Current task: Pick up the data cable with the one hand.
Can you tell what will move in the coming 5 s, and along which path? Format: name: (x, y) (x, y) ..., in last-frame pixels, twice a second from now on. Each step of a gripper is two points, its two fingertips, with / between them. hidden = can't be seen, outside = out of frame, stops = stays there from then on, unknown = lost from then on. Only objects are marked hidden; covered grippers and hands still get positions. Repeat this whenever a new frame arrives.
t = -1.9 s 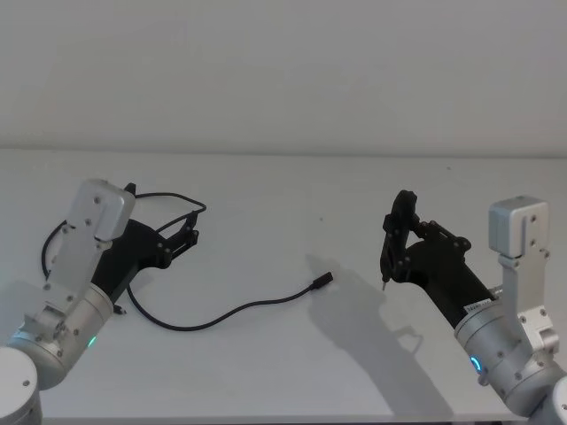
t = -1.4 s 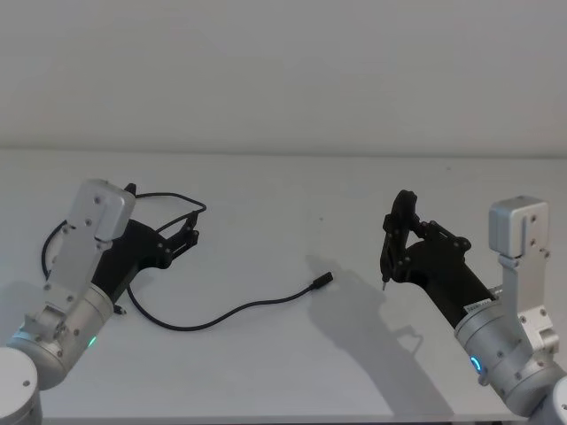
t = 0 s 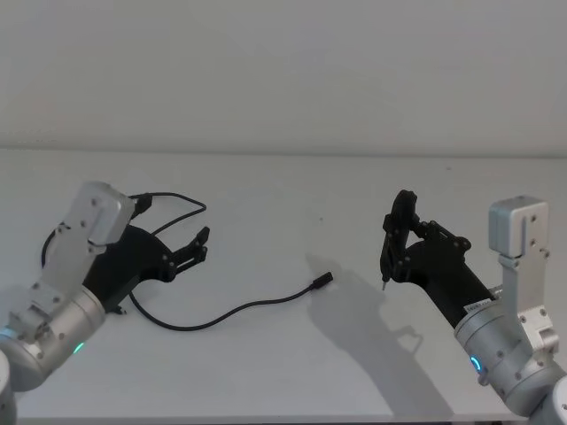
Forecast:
robot's left gripper: (150, 192)/(205, 226) (161, 207)/(206, 250) (169, 235)/(201, 284) (181, 251)/(209, 298) (199, 255)/(225, 301) (214, 260)/(240, 306) (224, 264)/(251, 308) (225, 271)/(252, 314) (227, 274)/(252, 313) (229, 276)/(251, 312) (230, 278)/(250, 310)

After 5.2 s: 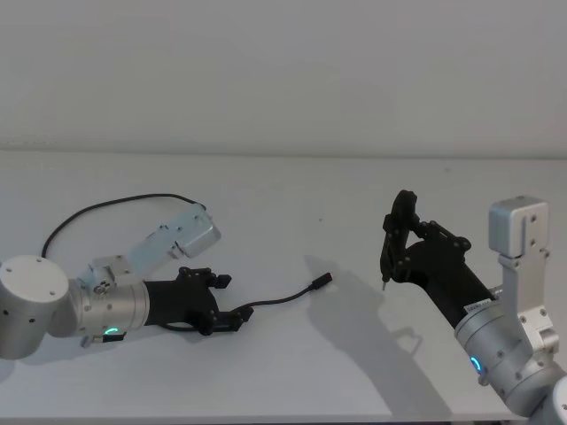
black data cable: (161, 264) (161, 264) (160, 263) (159, 259) (157, 257) (156, 256) (155, 255) (155, 255) (156, 256) (169, 245) (181, 233)
black test pen: (396, 236) (396, 236) (396, 236) (396, 234) (396, 232) (396, 232) (396, 232) (396, 234) (396, 235) (397, 234) (401, 220)
robot's left gripper: (230, 279)/(249, 309) (231, 281)/(247, 307) (232, 283)/(246, 305) (233, 285)/(244, 303) (234, 288)/(242, 301) (234, 289)/(240, 299) (235, 291)/(238, 297) (235, 293)/(237, 296) (235, 291)/(238, 295) (256, 270)/(257, 273) (277, 246)/(278, 250)
robot's right gripper: (388, 215)/(405, 210) (388, 215)/(405, 210) (388, 215)/(405, 210) (388, 215)/(405, 210) (388, 215)/(405, 210) (388, 215)/(405, 210) (388, 215)/(405, 210) (388, 215)/(405, 210) (388, 215)/(405, 210) (389, 214)/(405, 209) (394, 199)/(410, 194)

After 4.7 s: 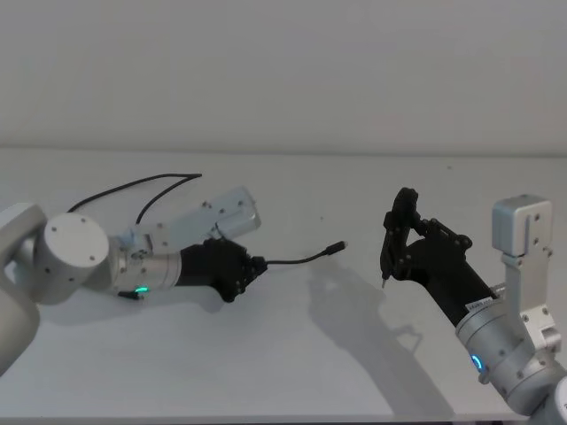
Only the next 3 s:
black data cable: (177, 238) (184, 230) (181, 229) (179, 229) stops
black test pen: (397, 233) (404, 211) (401, 197) (398, 183) (388, 175) (384, 173) (382, 168)
robot's left gripper: (267, 259)/(268, 263) (275, 239)/(276, 243) (264, 237)/(265, 242) (261, 237)/(261, 242) stops
robot's right gripper: (390, 211)/(406, 206) (398, 187)/(416, 183) (410, 165)/(427, 162) (398, 158)/(415, 155) (384, 153)/(400, 150) (381, 151)/(396, 148) (379, 150)/(394, 147)

